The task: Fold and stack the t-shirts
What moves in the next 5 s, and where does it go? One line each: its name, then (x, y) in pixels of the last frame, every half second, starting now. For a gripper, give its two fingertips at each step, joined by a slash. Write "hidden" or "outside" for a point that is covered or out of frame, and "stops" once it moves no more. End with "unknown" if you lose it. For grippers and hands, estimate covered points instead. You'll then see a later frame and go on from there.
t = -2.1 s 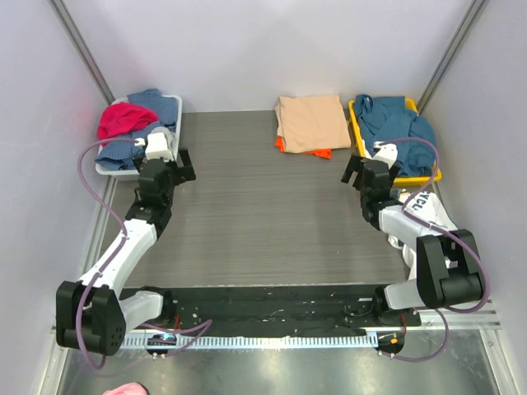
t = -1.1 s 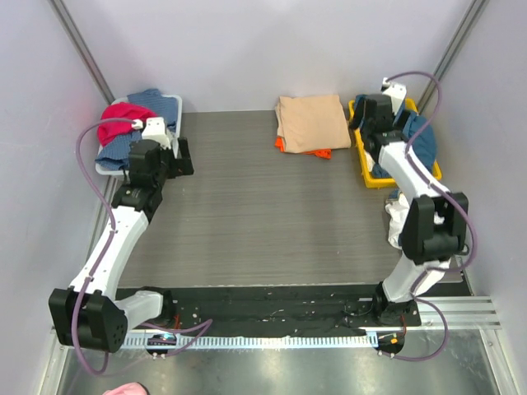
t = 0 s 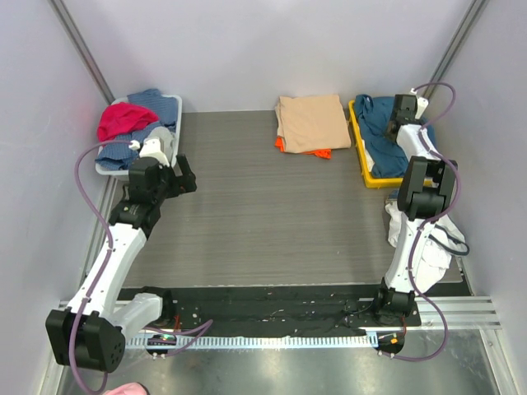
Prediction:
dark blue t-shirt: (395, 136) (394, 135) (341, 170) (287, 205) (284, 212) (284, 212) (284, 212) (276, 203) (252, 166) (257, 173) (262, 180)
robot's left gripper: (165, 181)/(194, 175) (165, 182)/(194, 176) (165, 183)/(193, 177) (171, 196)/(198, 189) (201, 211)/(227, 206) (199, 223)/(224, 218) (219, 214)/(221, 213) (211, 172)/(212, 171) (158, 137)/(158, 137) (124, 159)/(124, 159) (151, 143)/(152, 143)
robot's right gripper: (390, 139)/(393, 140) (393, 117)/(394, 117) (296, 85)/(296, 85) (310, 157)/(311, 157) (313, 174)/(313, 174) (315, 178)/(316, 178) (320, 181)/(320, 181) (328, 168)/(328, 168) (353, 131)/(353, 130) (361, 156)/(362, 155) (333, 136)/(333, 136)

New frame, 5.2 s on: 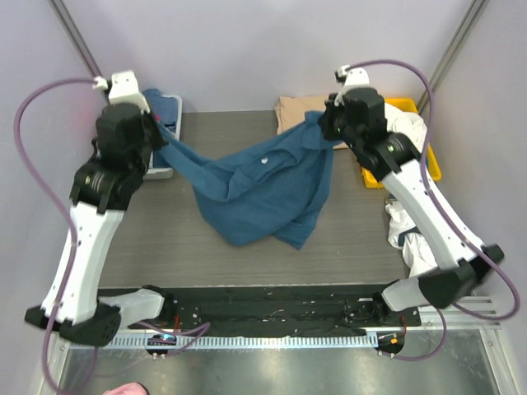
dark blue t-shirt: (263, 183) (251, 120) (262, 189) (262, 195) (263, 198) (263, 198) (263, 199) (264, 200) (270, 204) (278, 204) (283, 201)
robot's left gripper: (154, 123)/(154, 123) (121, 104)/(121, 104) (181, 222)/(181, 222) (178, 222)/(178, 222) (175, 220)/(176, 220) (173, 223)/(176, 221) (151, 217)/(174, 203) (148, 217)/(172, 203) (151, 220)/(174, 207) stops
robot's right gripper: (324, 119)/(324, 119) (360, 85)/(361, 85) (323, 223)/(324, 223) (327, 234)/(328, 234) (328, 226)/(352, 235) (312, 210)/(337, 215) (292, 220)/(317, 221) (245, 229)/(269, 226) (248, 246)/(270, 243) (302, 228)/(327, 225) (308, 186)/(334, 183)

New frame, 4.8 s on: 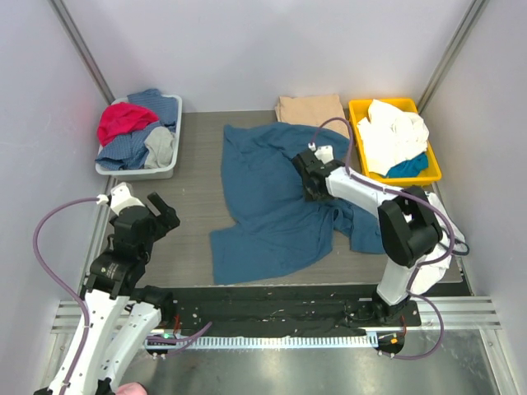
dark blue t-shirt: (283, 201) (283, 201) (286, 196) (288, 186) (290, 174) stops
robot's right gripper: (318, 197)/(343, 195) (278, 203)/(304, 198) (288, 221)/(313, 219) (289, 182)/(313, 182) (280, 168)/(306, 165) (244, 228)/(268, 219) (248, 226)/(273, 218) (320, 179)/(346, 181) (316, 186)/(341, 187) (261, 216)/(285, 208) (235, 241)/(257, 228)

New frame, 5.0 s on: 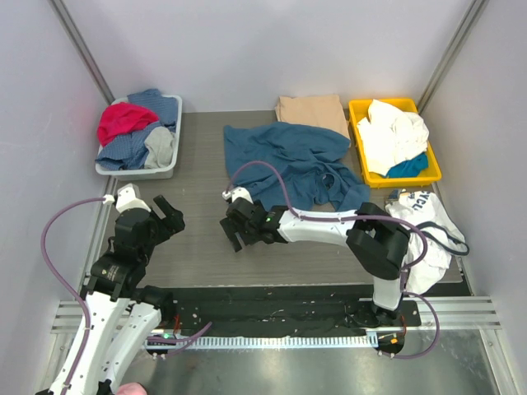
dark blue t-shirt: (290, 174) (290, 174) (290, 174) (290, 174) (291, 175) (296, 181) (300, 190) (303, 192) (304, 192) (301, 188) (286, 177)
robot's left gripper: (157, 224)/(180, 212) (156, 224)/(180, 212) (156, 224)/(180, 212) (156, 224)/(180, 212) (162, 215)/(186, 203) (189, 181)/(211, 169) (207, 157)/(228, 148) (216, 156)/(229, 151) (216, 155)/(228, 151) (222, 153)/(222, 153) (199, 123)/(199, 123)
robot's right gripper: (236, 241)/(258, 228) (234, 242)/(254, 229) (232, 239)/(252, 227) (235, 234)/(243, 228) (250, 234)/(250, 234) (289, 253)/(290, 253) (322, 263)/(322, 263) (332, 266)/(332, 266) (332, 266)/(332, 266) (333, 264)/(333, 264) (343, 218)/(343, 218)

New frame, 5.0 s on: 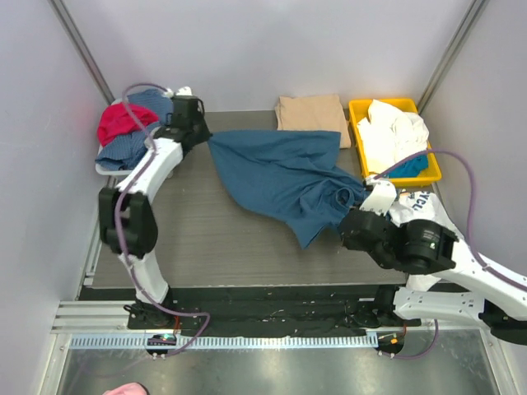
dark blue t-shirt: (291, 176) (241, 185) (235, 196) (243, 171) (250, 121) (267, 138) (281, 159) (263, 134) (266, 152) (275, 187) (262, 222)
robot's left gripper: (206, 133)/(206, 133) (137, 104)/(137, 104) (118, 122)/(118, 122) (146, 100)/(147, 100) (123, 58)/(124, 58) (94, 81)/(94, 81) (115, 79)/(116, 79) (149, 51)/(149, 51) (80, 84)/(80, 84) (30, 120)/(31, 120) (147, 101)/(147, 100)
robot's right gripper: (341, 228)/(341, 228) (343, 167)/(343, 167) (349, 144)/(349, 144) (365, 105)/(365, 105) (381, 26)/(382, 26) (428, 37)/(428, 37) (416, 33)/(417, 33) (370, 24)/(371, 24) (459, 30)/(459, 30) (486, 62)/(487, 62) (373, 81)/(373, 81)

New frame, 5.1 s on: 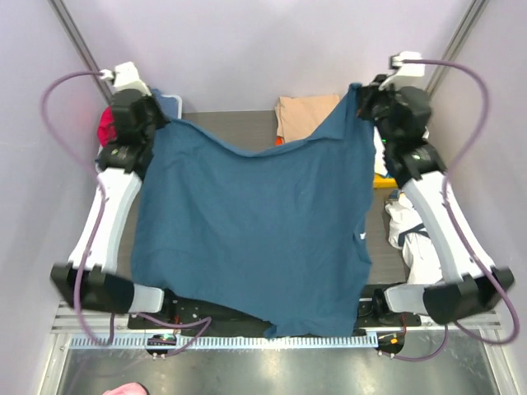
dark blue t-shirt: (260, 226) (267, 211) (273, 198) (272, 197) (272, 197) (272, 197) (272, 197) (272, 196) (273, 194) (275, 192) (277, 185)
robot's left gripper: (158, 105)/(158, 105) (195, 116)/(195, 116) (207, 106)/(207, 106) (201, 109)/(201, 109) (186, 108)/(203, 104) (176, 107)/(202, 99) (180, 173)/(208, 165) (178, 194)/(206, 186) (176, 197)/(204, 189) (175, 199)/(203, 192) (173, 200)/(202, 192)
robot's right gripper: (363, 88)/(363, 88) (345, 113)/(345, 113) (349, 101)/(349, 101) (355, 103)/(355, 103) (353, 101)/(366, 106) (354, 95)/(371, 101) (308, 178)/(336, 182) (310, 224)/(338, 228) (304, 206)/(330, 211) (312, 188)/(337, 194) (310, 163)/(335, 167)

